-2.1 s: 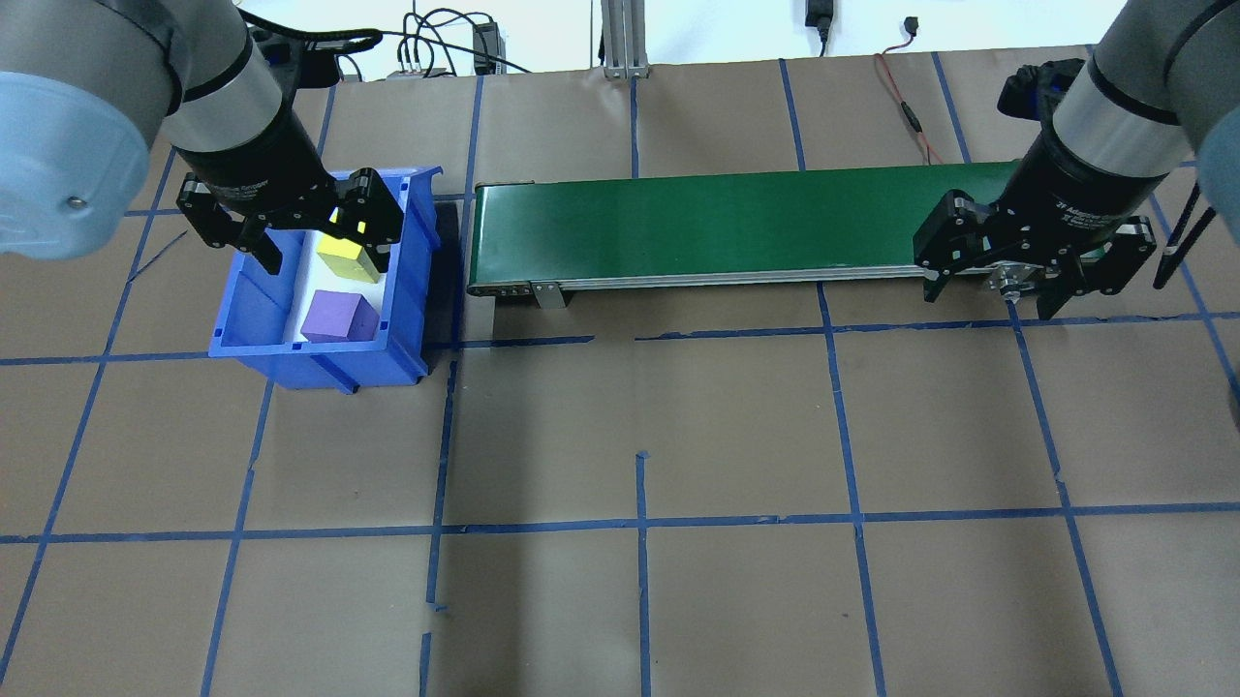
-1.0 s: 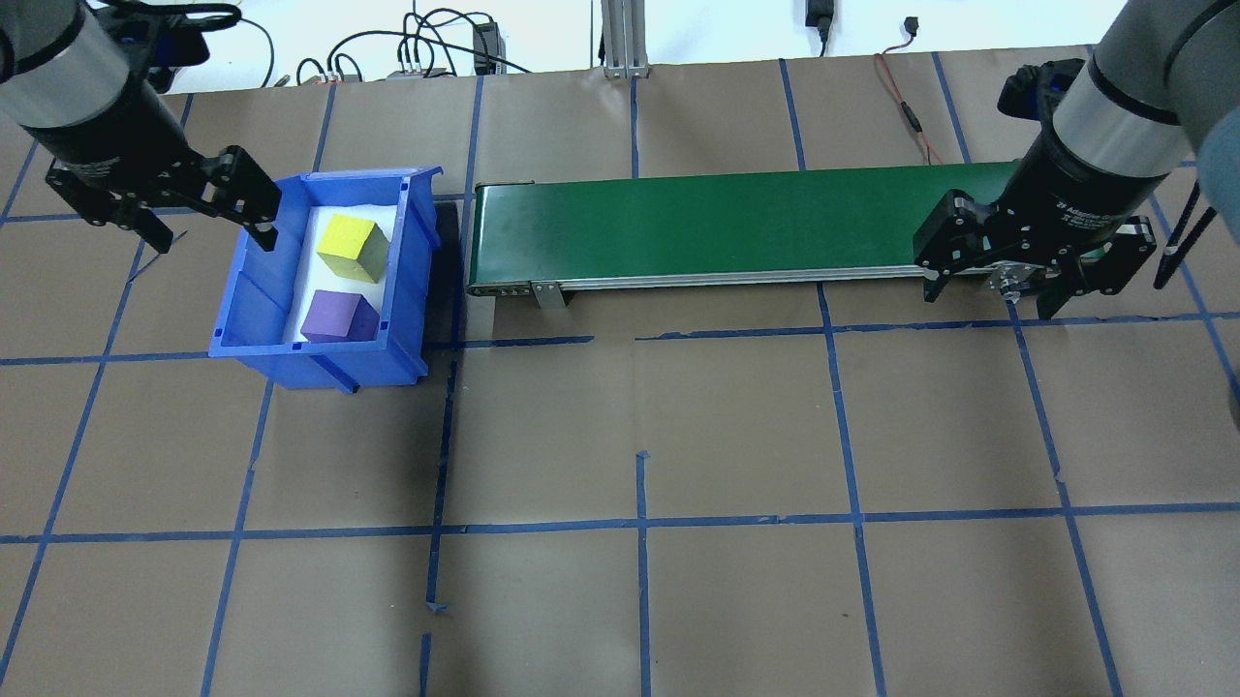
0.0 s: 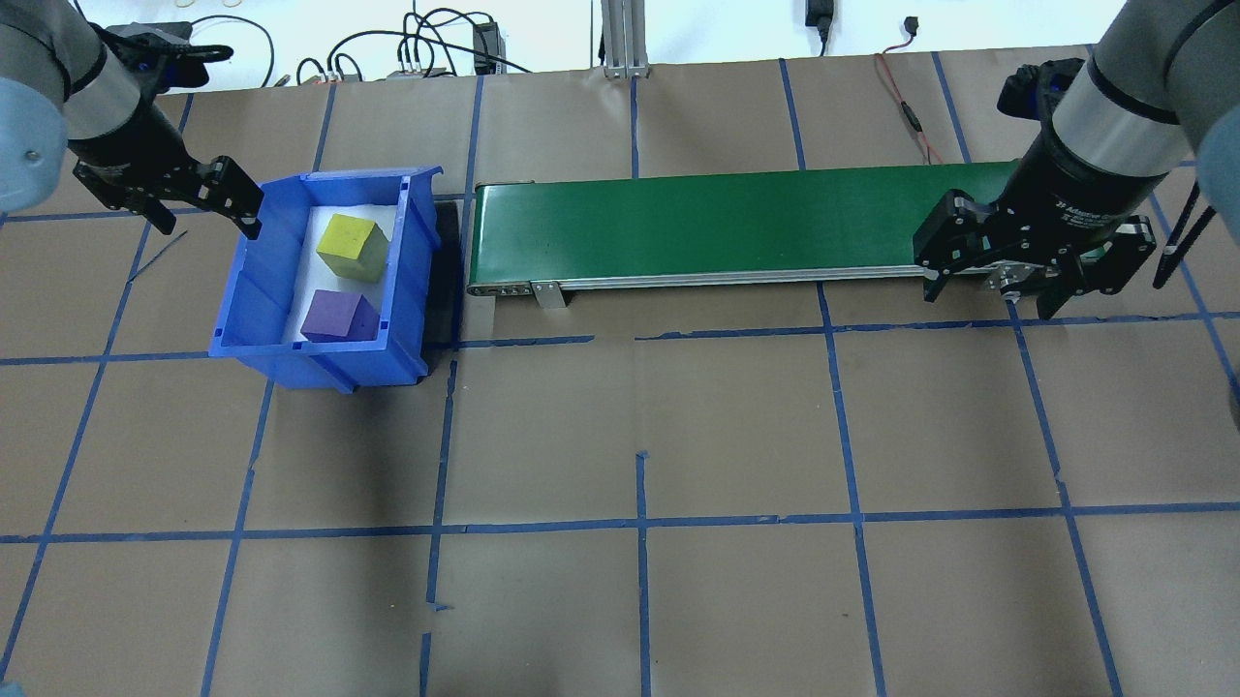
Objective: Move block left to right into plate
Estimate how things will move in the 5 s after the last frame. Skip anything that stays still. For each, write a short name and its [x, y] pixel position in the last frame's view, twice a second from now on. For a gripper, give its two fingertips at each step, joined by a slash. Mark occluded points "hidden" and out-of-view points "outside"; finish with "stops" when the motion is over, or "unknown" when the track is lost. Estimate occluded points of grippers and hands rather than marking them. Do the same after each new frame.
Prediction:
purple block: [339, 319] [339, 319] [339, 319] [339, 319] [339, 319] [339, 319] [339, 319] [339, 319] [336, 318] [306, 278] [301, 205]
robot's left gripper: [173, 227]/[254, 233] [210, 247]/[287, 247] [247, 269]/[324, 267] [263, 298]/[338, 296] [278, 302]/[349, 300] [290, 304]/[358, 303] [292, 307]/[360, 307] [301, 310]/[353, 310] [318, 319]/[343, 318] [290, 273]/[316, 273] [278, 196]/[307, 197]

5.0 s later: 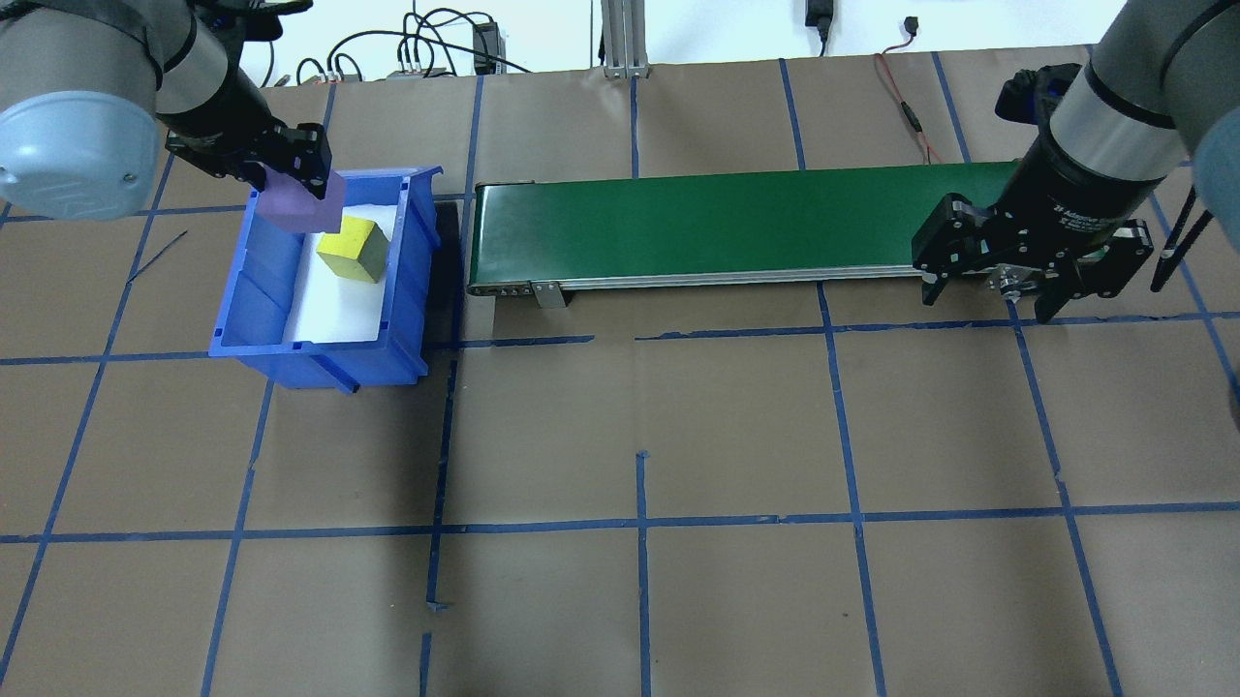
purple block: [300, 199] [388, 207] [456, 215] [498, 221] [527, 220] [552, 218] [575, 217] [600, 216] [624, 215] [649, 214] [673, 213]
robot's left gripper: [283, 193]/[312, 194] [379, 200]/[406, 198] [449, 215]/[474, 209] [454, 223]/[519, 202] [418, 191]/[488, 173] [320, 154]/[395, 145] [274, 178]/[347, 175] [281, 221]/[352, 222] [292, 240]/[361, 242] [301, 241]/[366, 247] [318, 246]/[371, 252]
robot's right gripper: [929, 298]/[1035, 316] [929, 299]/[1035, 317] [929, 299]/[1035, 316] [928, 299]/[1034, 316] [929, 299]/[1035, 317] [928, 274]/[1033, 292] [936, 226]/[1036, 247] [927, 193]/[1009, 225] [938, 160]/[1007, 194] [927, 172]/[992, 201] [923, 175]/[986, 202]

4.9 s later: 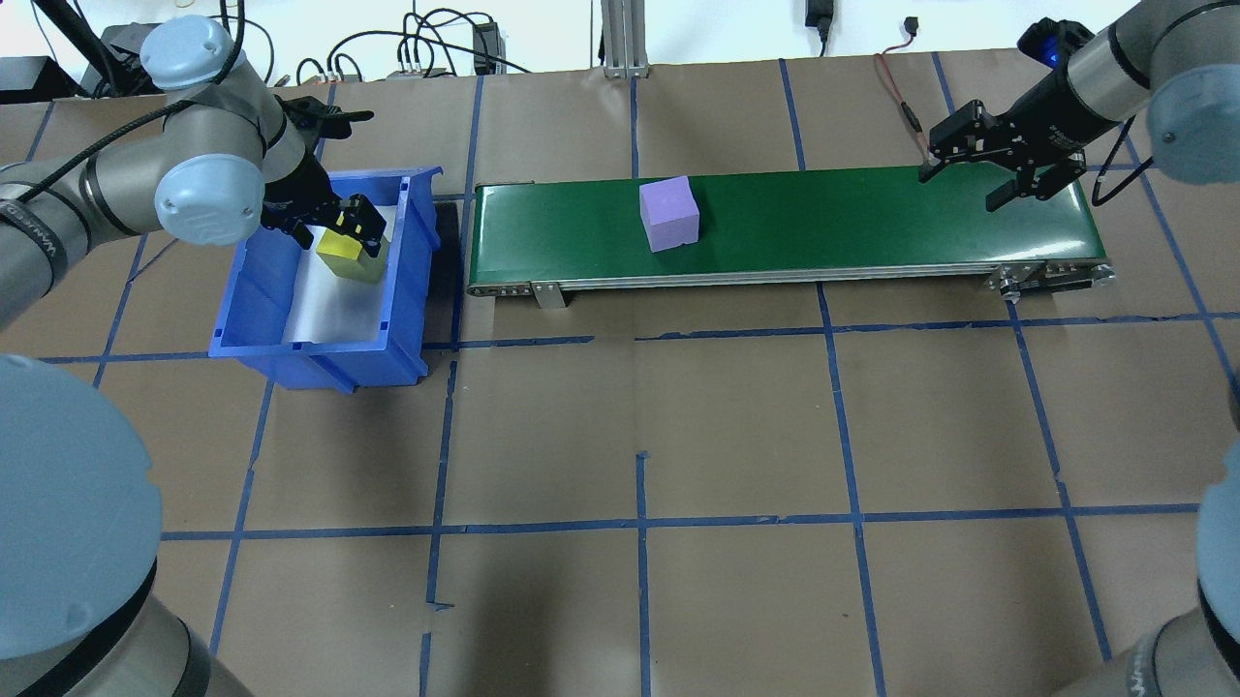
purple block: [668, 213] [692, 212] [715, 211] [738, 210] [762, 209] [786, 207] [810, 207] [836, 205] [860, 204] [883, 205] [900, 209]
yellow block: [353, 248] [350, 242] [343, 207] [385, 167] [484, 167] [524, 203] [553, 199] [580, 196] [604, 196] [628, 195] [653, 194]
robot's left gripper: [313, 243]/[372, 251] [337, 246]/[367, 251] [315, 197]/[346, 203] [367, 127]/[403, 131] [461, 151]/[516, 156] [477, 183]/[545, 183] [411, 190]/[490, 192] [283, 228]/[377, 227] [228, 254]/[328, 250] [225, 253]/[326, 249] [220, 220]/[322, 218]
robot's right gripper: [923, 176]/[986, 204] [923, 171]/[986, 198] [923, 177]/[986, 204] [925, 174]/[988, 201] [921, 179]/[984, 207] [920, 177]/[983, 204] [918, 173]/[979, 200] [917, 163]/[978, 186] [904, 159]/[963, 179] [868, 179]/[926, 195] [864, 208]/[923, 221]

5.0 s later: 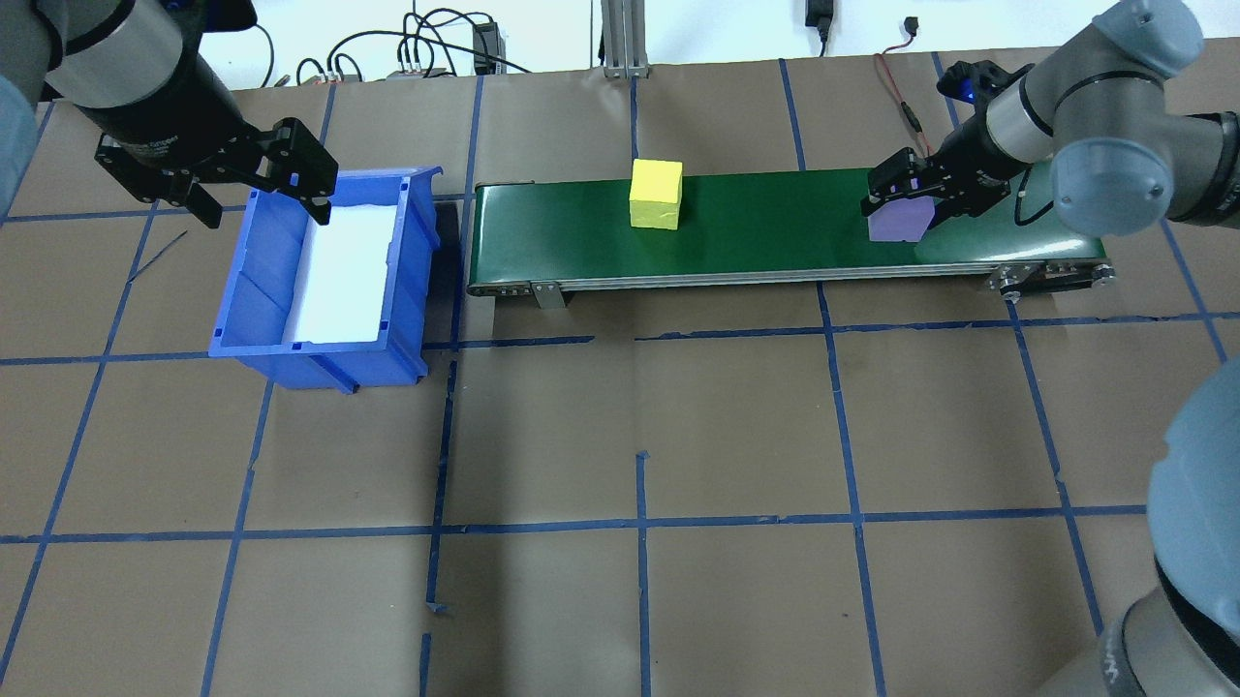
purple block: [901, 209] [913, 207] [931, 190] [956, 185] [984, 184] [1007, 184] [1047, 184] hidden hidden hidden hidden
yellow block: [655, 194] [679, 194] [705, 192] [731, 190] [758, 190] [785, 188] [811, 188] [839, 187] [866, 185] [892, 184] [919, 182]
robot's right gripper: [865, 212]/[921, 224] [893, 232]/[905, 234] [968, 202]/[989, 206] [1028, 184]/[1090, 209] [1005, 147]/[1057, 182] [983, 175]/[1017, 196] [1025, 188]/[1042, 195] [1210, 251]/[1232, 255] outside outside outside

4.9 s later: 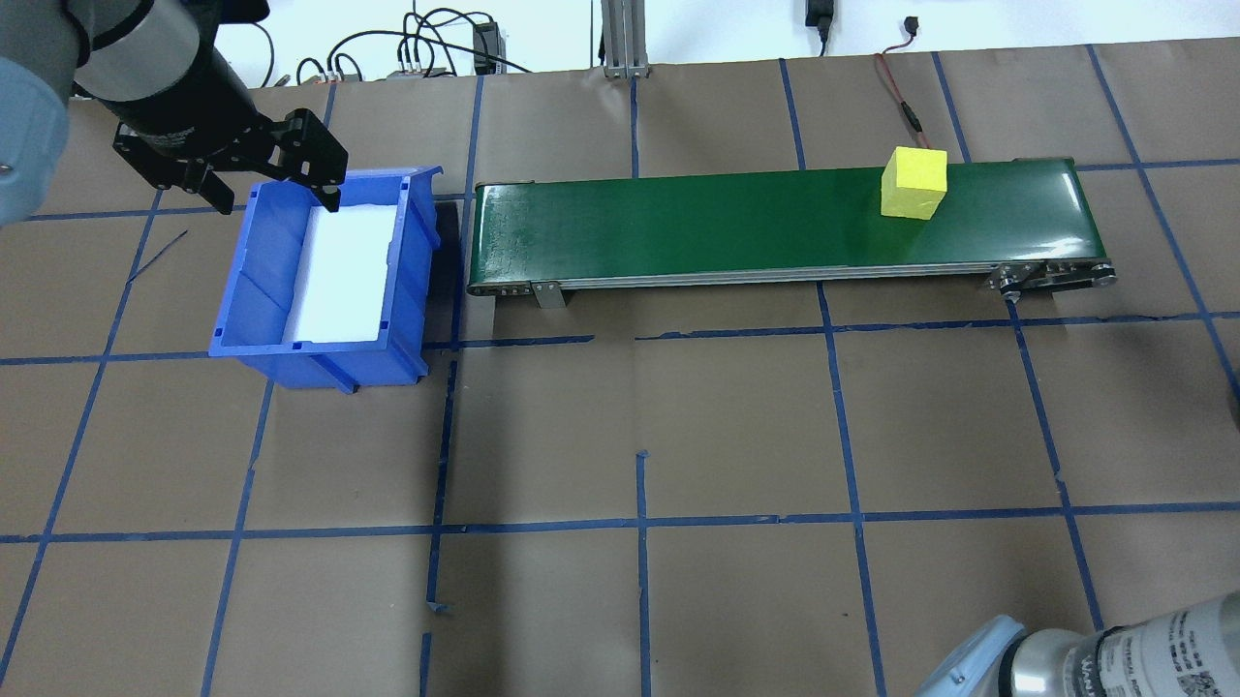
yellow block: [914, 182] [939, 182] [966, 180] [992, 180] [1021, 180] [1068, 190] [1183, 225] hidden hidden hidden hidden
robot's left gripper: [232, 205]/[332, 204] [221, 207]/[321, 208] [217, 202]/[320, 204] [210, 200]/[314, 203] [214, 209]/[317, 212] [216, 214]/[318, 216] [217, 214]/[320, 216] [218, 216]/[321, 218] [220, 222]/[322, 224] [221, 230]/[322, 232] [222, 238]/[322, 240]
robot's right gripper: outside [1201, 256]/outside [1083, 163]/[1154, 188] [1013, 166]/[1079, 192] [1004, 172]/[1068, 197] [1027, 193]/[1040, 197] [1166, 234]/[1182, 237] outside outside outside outside

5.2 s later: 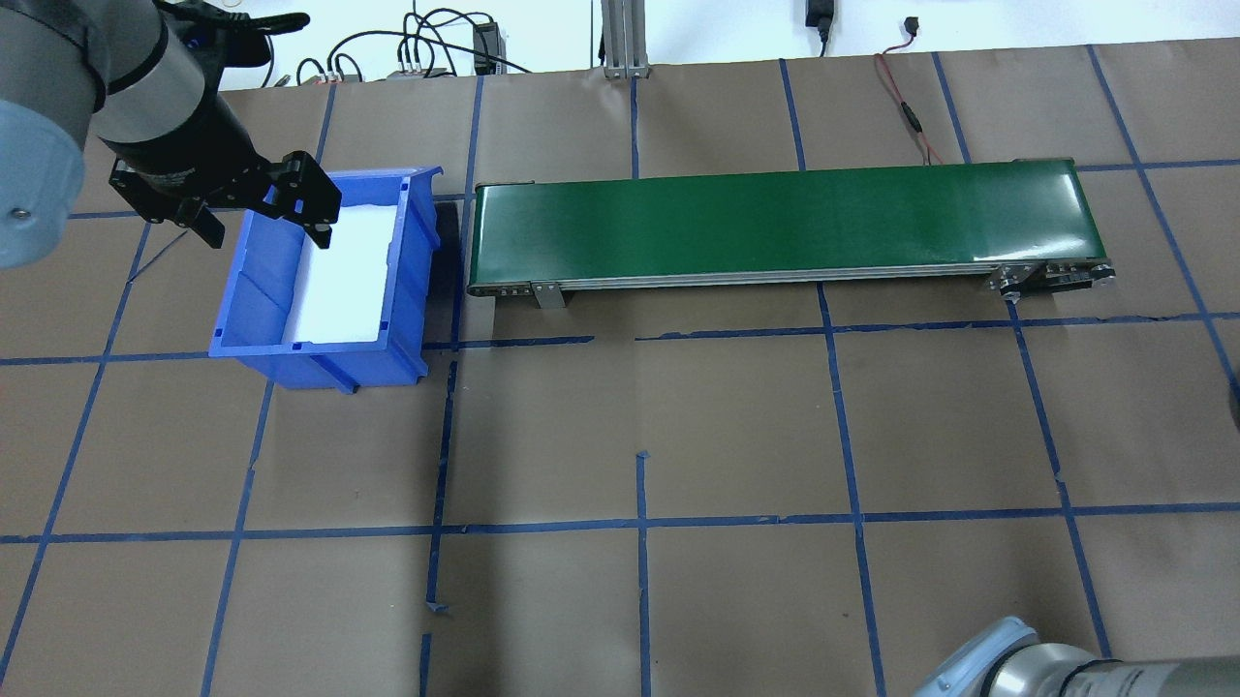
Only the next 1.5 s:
robot's right gripper: outside [1192, 364]/outside [988, 244]/[1104, 265] [910, 199]/[1020, 218]

